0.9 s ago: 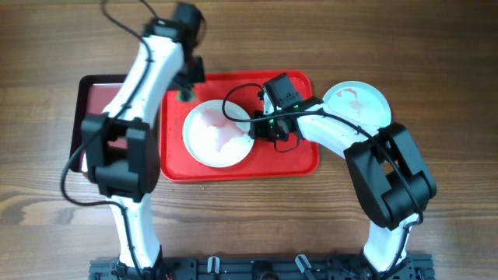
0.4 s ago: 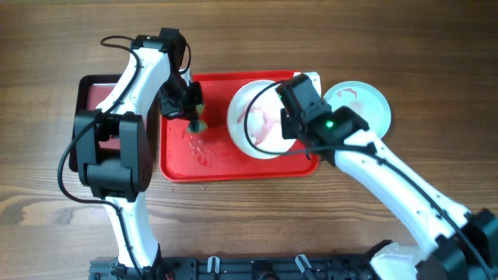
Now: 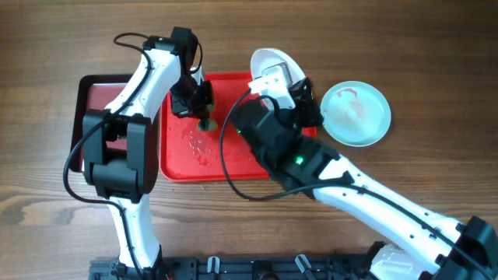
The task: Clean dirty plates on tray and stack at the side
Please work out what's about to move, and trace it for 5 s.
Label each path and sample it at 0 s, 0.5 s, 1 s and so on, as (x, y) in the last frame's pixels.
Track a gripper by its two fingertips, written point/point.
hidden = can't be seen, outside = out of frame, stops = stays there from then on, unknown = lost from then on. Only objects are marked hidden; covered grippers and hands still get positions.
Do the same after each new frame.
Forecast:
white plate: (280, 80) (285, 78) (264, 135) (350, 104) (356, 113) stops
green and yellow sponge: (207, 117) (207, 117) (207, 117) (205, 115) (167, 115) (115, 121) (114, 129) stops
robot's left gripper: (208, 119)/(208, 119) (208, 118)/(208, 118) (208, 118)/(208, 118) (208, 118)/(208, 118) (153, 101)/(153, 101) (110, 134)/(127, 123) (75, 99)/(115, 75) (76, 100)/(116, 76) (76, 100)/(116, 76) (76, 100)/(116, 76) (57, 103)/(102, 77)
robot's right gripper: (306, 79)/(306, 79) (303, 72)/(303, 72) (290, 118)/(290, 118) (397, 126)/(398, 126) (349, 93)/(370, 103) (315, 103)/(338, 108) (327, 80)/(367, 84) (368, 122)/(396, 152) (346, 142)/(388, 136) (337, 148)/(374, 140) (337, 148)/(374, 140)

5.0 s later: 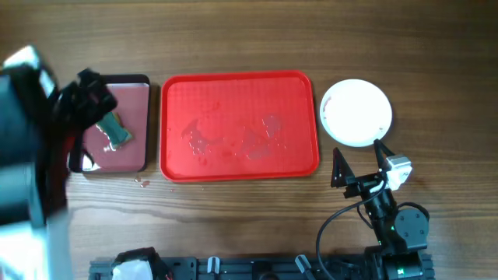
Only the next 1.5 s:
robot's left gripper: (57, 103)/(102, 77) (112, 147)/(150, 138) (123, 155)/(158, 146) (123, 155)/(159, 146)

